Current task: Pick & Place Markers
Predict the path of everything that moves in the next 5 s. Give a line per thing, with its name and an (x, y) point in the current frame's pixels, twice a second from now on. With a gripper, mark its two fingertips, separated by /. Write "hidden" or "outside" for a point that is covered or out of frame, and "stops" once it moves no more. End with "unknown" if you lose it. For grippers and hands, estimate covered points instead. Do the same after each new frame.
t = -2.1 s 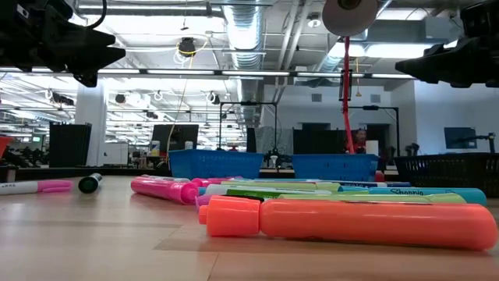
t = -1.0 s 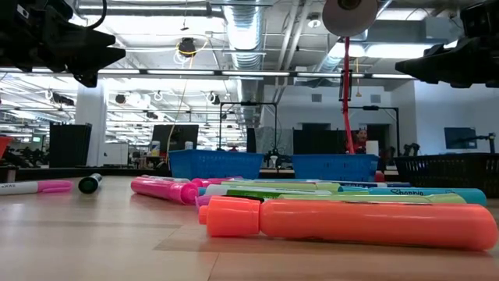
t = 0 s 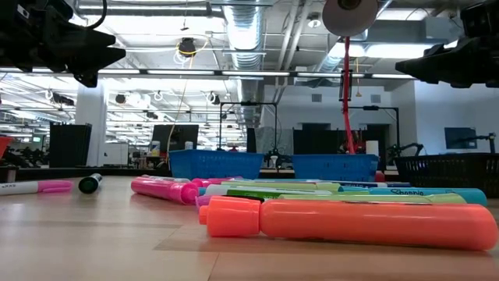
black-capped marker: (90, 183) (90, 183) (90, 183) (90, 183) (90, 183) (90, 183) (90, 183) (92, 161) (94, 125) (95, 97) hidden
robot's left gripper: (125, 53)/(116, 42) (125, 53)/(116, 42) (125, 51)/(116, 38) (130, 33)/(122, 19) (182, 26)/(179, 21) (148, 94)/(139, 87) (106, 152)/(87, 151) (96, 179)/(77, 184) (100, 165)/(96, 166) (44, 86)/(46, 80) outside
robot's right gripper: (405, 67)/(396, 68) (404, 67)/(395, 68) (403, 64)/(395, 70) (396, 20)/(392, 30) outside/(363, 3) (308, 46)/(309, 52) (282, 68)/(285, 73) (279, 74)/(282, 78) (279, 74)/(282, 78) (276, 68)/(279, 72) (276, 68)/(278, 71)

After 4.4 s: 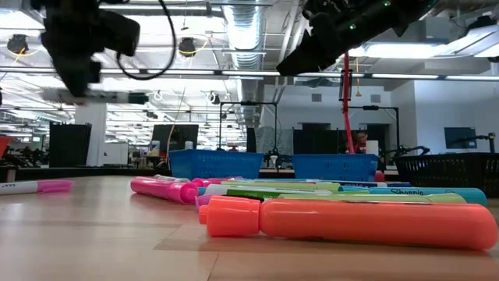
red plastic basket: (2, 150) (7, 154) (11, 159) (30, 162) (38, 162) (44, 162) stops
red dry-erase marker: (170, 180) (170, 180) (170, 180) (170, 180) (170, 180) (170, 180) (170, 180) (170, 180) (170, 180) (172, 181) (179, 174)
robot's left gripper: (74, 99)/(73, 94) outside outside outside (23, 173)/(27, 175) (99, 124)/(103, 121) (171, 89)/(170, 86) (181, 142)/(176, 142) (174, 165)/(165, 168) (166, 173)/(157, 176) (159, 183)/(152, 186)
robot's right gripper: (276, 69)/(279, 72) (276, 68)/(279, 72) (268, 50)/(272, 54) (268, 47)/(271, 50) (267, 47)/(271, 50) (268, 50)/(272, 53) (279, 68)/(280, 77) (279, 115)/(279, 119) (289, 125)/(292, 133) stops

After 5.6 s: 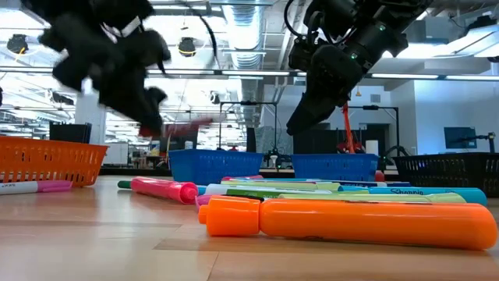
red dry-erase marker: (175, 127) (80, 114) (39, 130) hidden hidden hidden hidden hidden hidden hidden hidden
pink-capped white marker: (28, 187) (28, 187) (28, 187) (28, 187) (28, 187) (28, 187) (28, 187) (27, 187) (55, 174) (129, 145) (203, 116)
robot's left gripper: (165, 127)/(161, 125) (56, 115)/(57, 111) (15, 129)/(18, 125) (5, 152)/(10, 149) (81, 122)/(84, 114) (10, 161)/(10, 156) (49, 166)/(49, 163) (43, 190)/(41, 190) (92, 161)/(92, 160) (202, 91)/(203, 90) (211, 110)/(212, 109)
robot's right gripper: (288, 127)/(287, 133) (287, 128)/(287, 133) (287, 128)/(288, 133) (278, 120)/(279, 126) (272, 113)/(273, 119) (269, 110)/(271, 117) (269, 112)/(271, 118) (269, 112)/(271, 118) (268, 111)/(271, 118) (261, 102)/(264, 109) (262, 103)/(264, 109)

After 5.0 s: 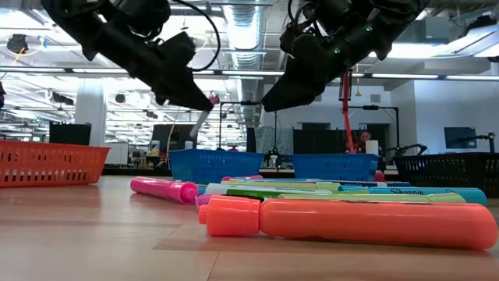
orange-capped white marker: hidden hidden hidden hidden (267, 169) (252, 135) hidden hidden hidden hidden hidden
robot's left gripper: (211, 110)/(212, 109) (212, 136)/(216, 136) (214, 96)/(218, 93) stops
robot's right gripper: (262, 103)/(264, 109) (268, 111)/(269, 115) (283, 171)/(281, 169) (279, 193)/(279, 191) (265, 169)/(265, 169) (227, 113)/(228, 113) (218, 133)/(219, 133) (237, 141)/(237, 141) (229, 141)/(227, 140) (225, 139)/(222, 137) (258, 158)/(251, 156)

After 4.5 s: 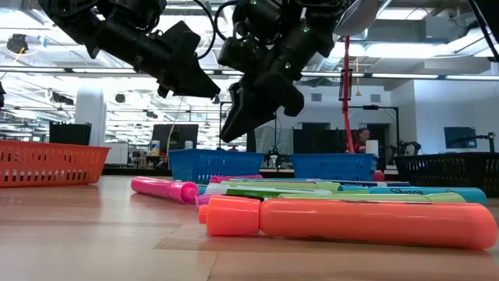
purple-capped white marker: hidden hidden hidden hidden hidden hidden hidden hidden (296, 127) (245, 90) (221, 146)
teal dry-erase marker: hidden hidden hidden hidden hidden hidden hidden hidden (158, 183) (141, 183) (144, 183)
robot's right gripper: (225, 139)/(222, 137) (258, 158)/(251, 156) (292, 163)/(286, 164) (352, 152)/(346, 154) (402, 181)/(391, 182) (388, 185)/(381, 185) (386, 207)/(378, 205) (344, 191)/(343, 192) (252, 109)/(252, 109) (228, 83)/(228, 83) (209, 136)/(210, 135)

